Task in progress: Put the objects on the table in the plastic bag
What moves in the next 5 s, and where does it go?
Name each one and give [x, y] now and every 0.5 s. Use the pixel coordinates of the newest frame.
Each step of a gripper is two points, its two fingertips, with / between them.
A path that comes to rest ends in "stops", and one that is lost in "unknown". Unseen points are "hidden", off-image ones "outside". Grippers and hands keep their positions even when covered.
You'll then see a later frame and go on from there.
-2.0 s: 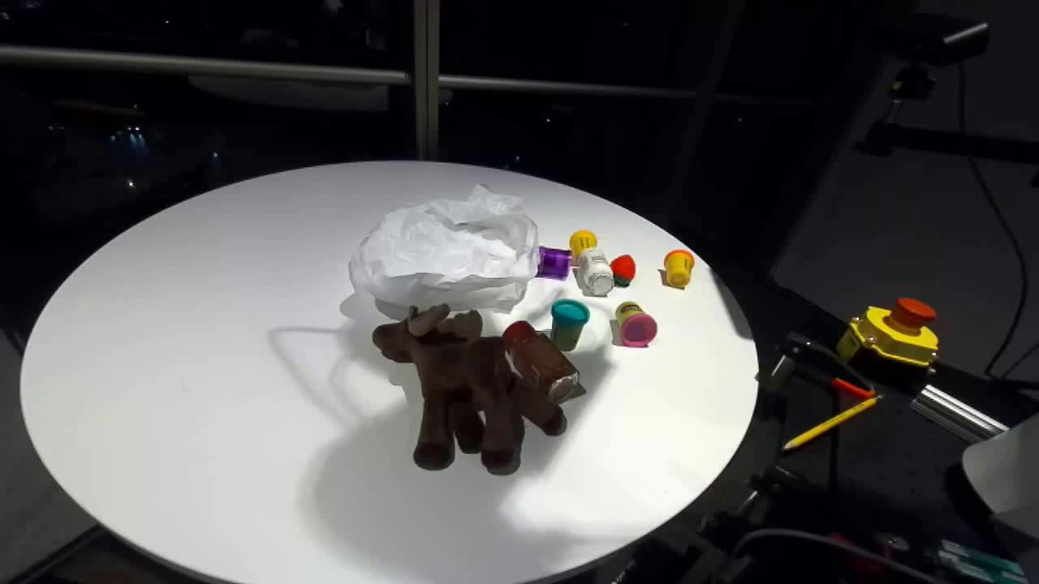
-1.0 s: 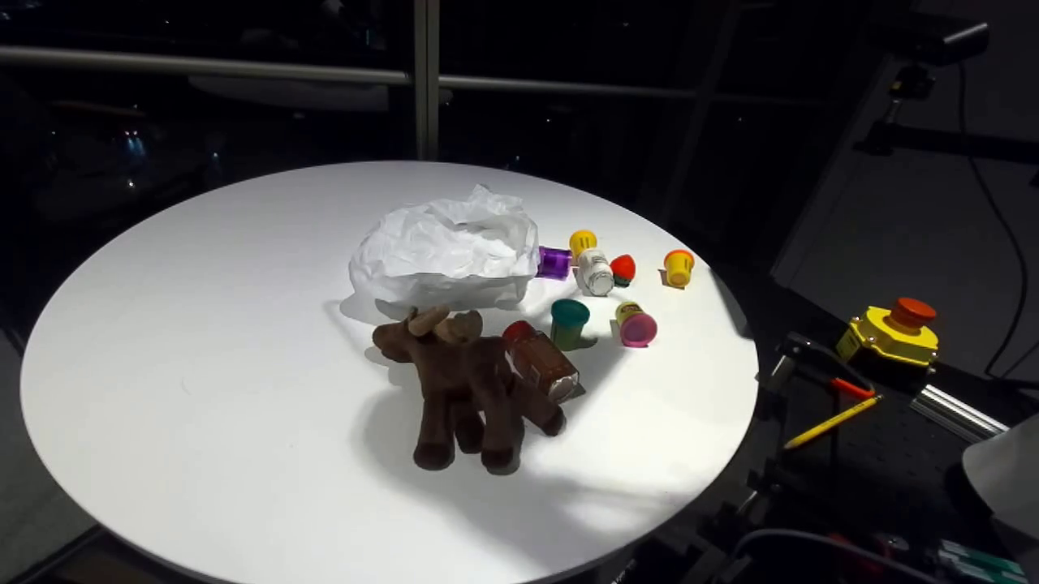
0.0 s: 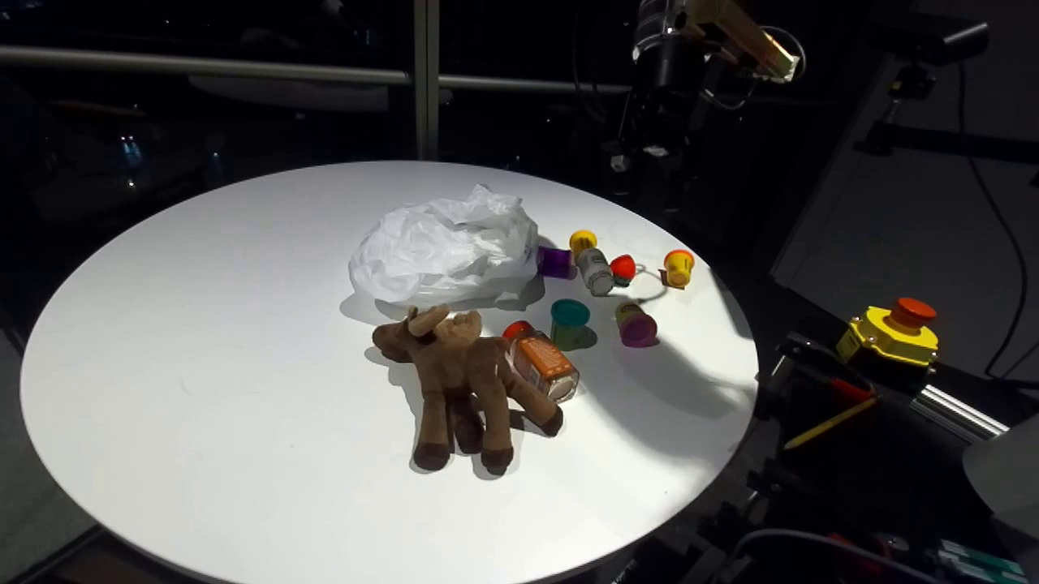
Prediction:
yellow play dough tub: [583, 247] [583, 247] [583, 247] [583, 247] [583, 247] [583, 247] [583, 247] [582, 244] [570, 222] [533, 180] [511, 219]
gripper: [672, 211]/[627, 197] [660, 231]/[609, 222] [660, 232]/[609, 223] [660, 232]/[609, 223] [643, 223]/[593, 214] [629, 240]/[580, 233] [610, 247]/[563, 241] [599, 249]/[565, 246] [590, 227]/[567, 224] [533, 172]/[509, 166] [501, 219]/[477, 213]

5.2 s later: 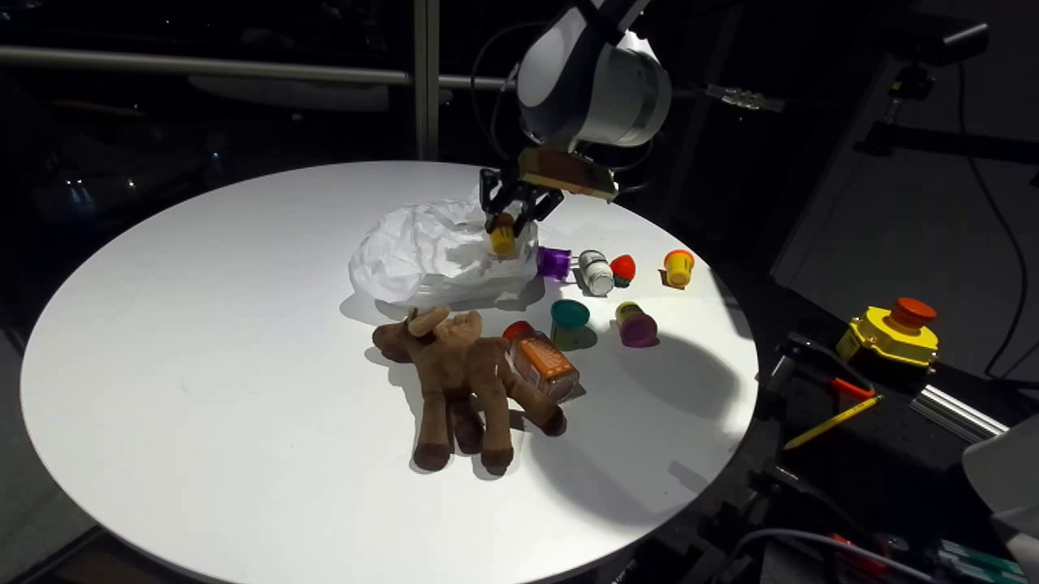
purple plastic cup: [554, 263] [554, 263] [554, 263] [554, 263] [554, 263] [554, 263] [554, 262] [562, 254] [567, 230] [523, 208] [473, 218]
gripper: [513, 234]/[490, 231] [528, 217]/[494, 213] [569, 197]/[526, 198] [603, 245]/[578, 263] [593, 246]/[580, 275] [574, 239]/[561, 270] [564, 245]/[552, 273] [563, 250]/[556, 265] [588, 216]/[578, 229] [534, 210]/[515, 214] [487, 220]/[465, 218]

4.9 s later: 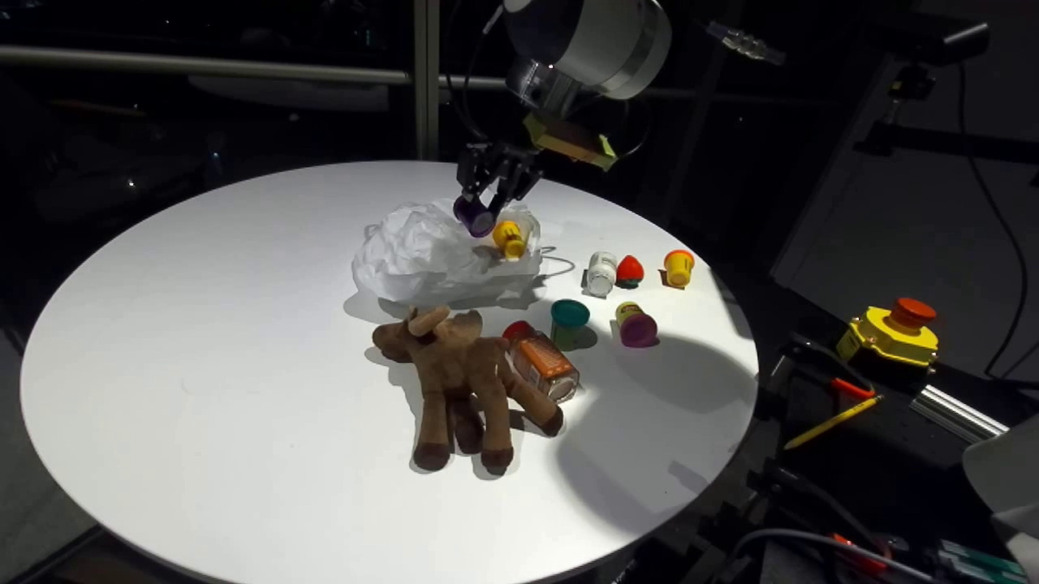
purple plastic cup: [472, 216] [468, 245] [464, 256] [464, 256] [464, 256] [464, 256] [464, 256] [464, 256] [464, 256] [460, 257] [450, 259]
white pill bottle: [601, 274] [597, 273] [597, 273] [597, 273] [597, 273] [597, 271] [596, 269] [585, 239] [546, 205] [512, 216] [497, 236]
gripper: [488, 218]/[466, 216] [498, 231]/[466, 228] [543, 196]/[499, 189] [605, 224]/[554, 212] [623, 254]/[569, 240] [630, 273]/[577, 259] [612, 282]/[580, 273] [602, 251]/[574, 244] [562, 202]/[533, 197] [509, 219]/[483, 218] [499, 224]/[465, 226]

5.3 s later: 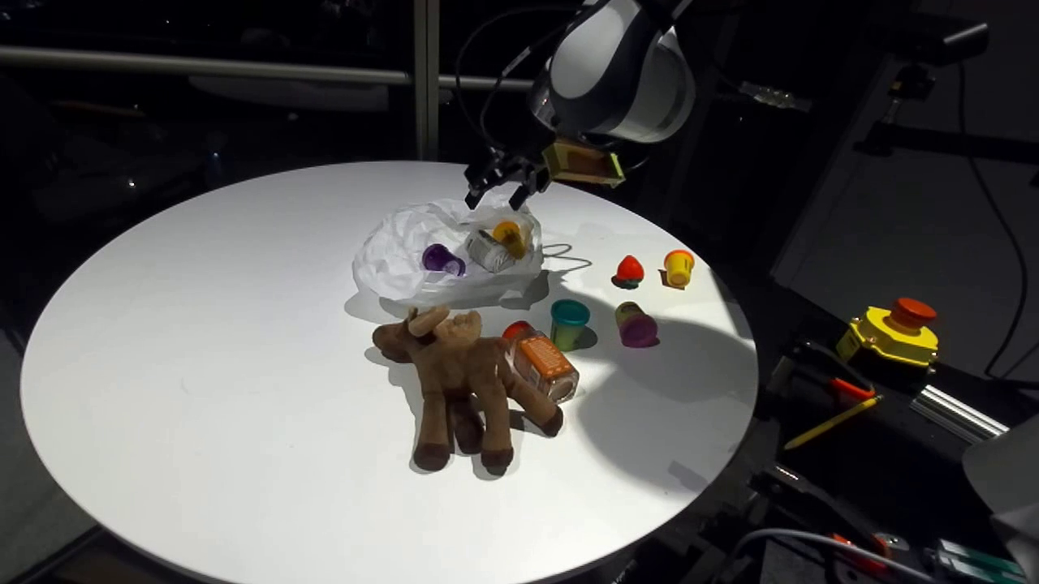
red toy strawberry: [630, 271] [630, 271] [630, 271] [630, 271] [630, 271] [624, 262] [574, 190] [495, 165] [463, 178] [431, 222] [426, 234]
gripper: [511, 205]/[471, 205] [612, 183]/[568, 180] [648, 244]/[602, 249] [652, 267]/[603, 275] [649, 275]/[608, 281] [638, 274]/[613, 277] [594, 203]/[568, 203] [500, 177]/[474, 170] [469, 194]/[445, 184] [484, 188]/[443, 168] [575, 160]/[531, 144]

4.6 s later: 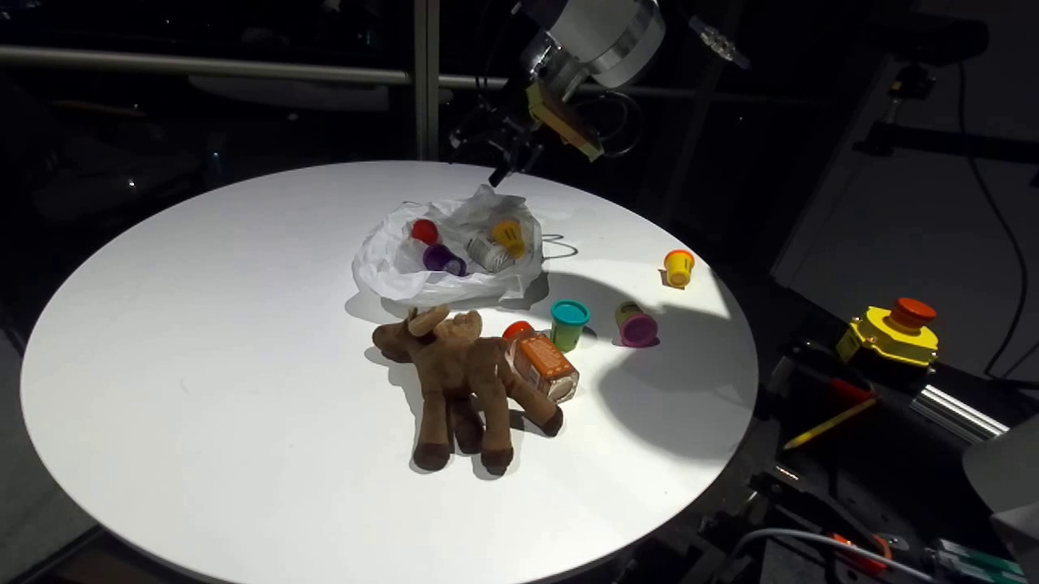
yellow tub with orange lid: [679, 268] [679, 268] [679, 268] [679, 268] [679, 268] [675, 265] [671, 262] [624, 223] [541, 174] [477, 171] [450, 205]
gripper: [490, 183]/[450, 163] [598, 162]/[553, 148] [679, 226]/[628, 221] [709, 254]/[654, 252] [703, 268]/[649, 263] [696, 271]/[650, 265] [684, 266]/[656, 262] [641, 230]/[614, 224] [543, 167]/[516, 158] [484, 168]/[458, 159] [454, 208]/[429, 199]

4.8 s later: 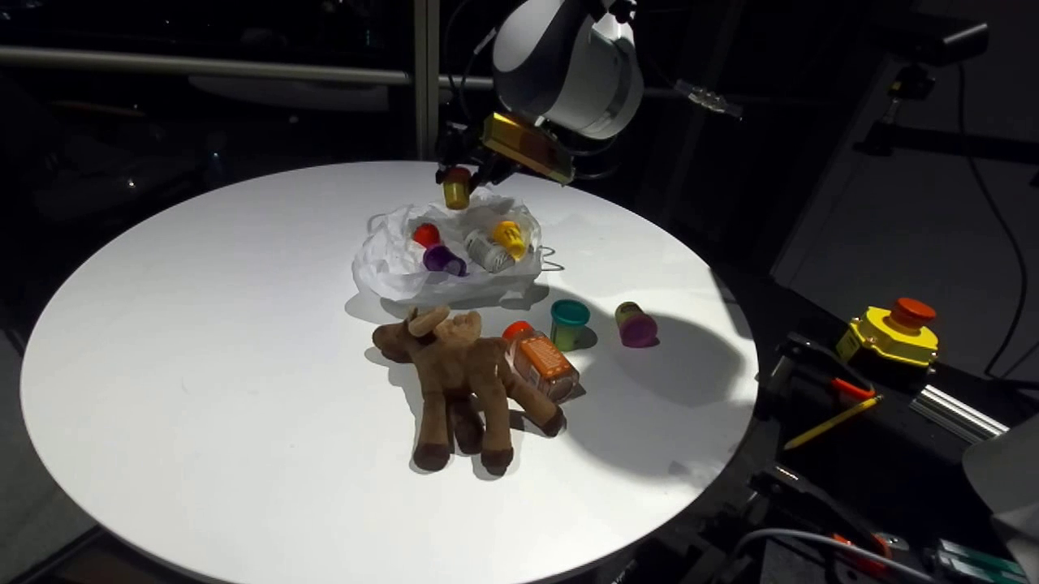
yellow tub with orange lid: [456, 188] [443, 224] [441, 235] stops
green tub with teal lid: [568, 323] [568, 323] [568, 323] [568, 323] [568, 323] [568, 323] [568, 323] [566, 322] [556, 309] [533, 262] [510, 215]
gripper: [464, 191]/[438, 181] [457, 223]/[424, 212] [476, 177]/[432, 157] [567, 182]/[516, 170] [603, 237]/[547, 241] [613, 283]/[558, 298] [611, 311]/[559, 330] [588, 316]/[545, 331] [577, 317]/[549, 326] [562, 269]/[532, 275] [527, 209]/[496, 210]

